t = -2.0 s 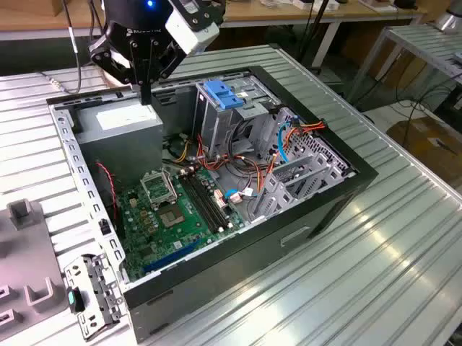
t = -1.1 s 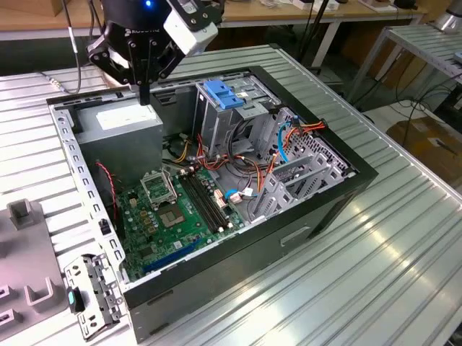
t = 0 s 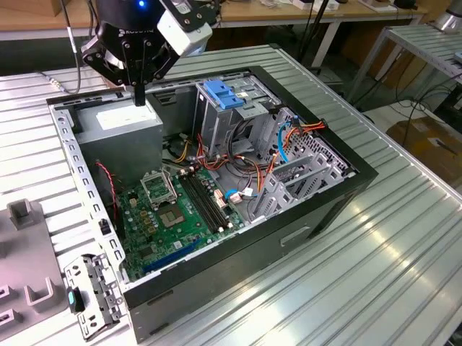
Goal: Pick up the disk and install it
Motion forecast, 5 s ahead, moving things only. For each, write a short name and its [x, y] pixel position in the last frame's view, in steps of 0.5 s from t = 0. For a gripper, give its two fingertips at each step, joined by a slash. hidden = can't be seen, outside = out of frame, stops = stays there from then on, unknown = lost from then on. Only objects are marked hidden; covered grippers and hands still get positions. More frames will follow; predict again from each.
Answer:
gripper: [141, 104]/[140, 105] [139, 105]/[139, 105] [138, 105]/[137, 105] [137, 105]/[137, 106] [137, 106]/[136, 106] [134, 106]/[134, 106] [130, 107]/[130, 107] [124, 108]/[124, 108] [120, 109]/[119, 109] [116, 110]/[116, 110] [111, 111]/[110, 111]

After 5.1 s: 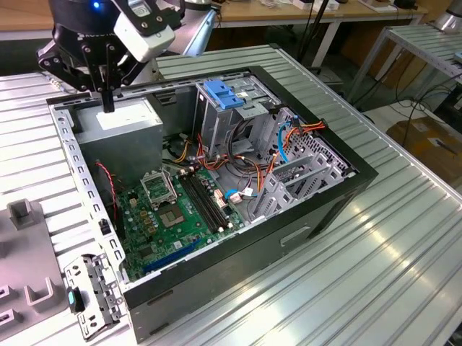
gripper: [110, 112]/[110, 112] [107, 112]/[106, 112] [103, 113]/[102, 113] [100, 114]/[99, 114] [96, 115]/[96, 115] [92, 116]/[92, 116] [87, 117]/[86, 117] [81, 118]/[81, 118] [73, 120]/[73, 120] [66, 122]/[66, 122] [60, 123]/[59, 123]

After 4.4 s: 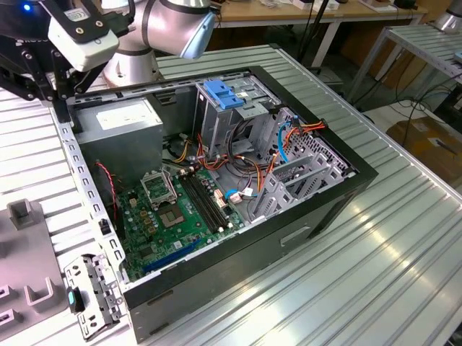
gripper: [68, 121]/[68, 121] [61, 123]/[61, 123] [55, 124]/[55, 124] [50, 126]/[49, 126] [41, 128]/[41, 128] [33, 130]/[33, 130] [26, 131]/[25, 131] [19, 133]/[19, 133] [8, 136]/[7, 136] outside outside

